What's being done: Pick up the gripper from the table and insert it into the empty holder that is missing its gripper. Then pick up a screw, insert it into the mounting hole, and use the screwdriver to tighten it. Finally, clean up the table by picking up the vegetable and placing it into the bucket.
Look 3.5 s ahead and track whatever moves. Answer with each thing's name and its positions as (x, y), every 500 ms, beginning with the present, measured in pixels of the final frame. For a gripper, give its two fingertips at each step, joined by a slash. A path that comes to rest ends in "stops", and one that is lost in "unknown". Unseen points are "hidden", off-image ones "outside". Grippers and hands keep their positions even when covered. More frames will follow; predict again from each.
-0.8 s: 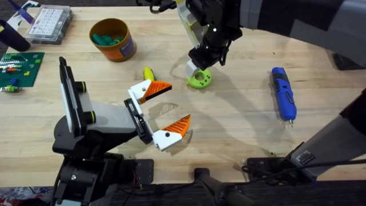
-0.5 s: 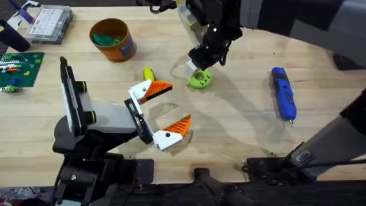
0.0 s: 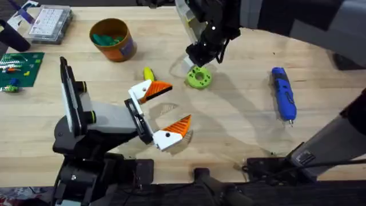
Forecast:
right gripper: (188, 72)/(200, 66) (186, 76)/(200, 71) (184, 79)/(199, 72) (184, 80)/(198, 73) (188, 76)/(195, 74) (192, 77)/(196, 75) (198, 69)/(204, 66) (202, 62)/(210, 59)

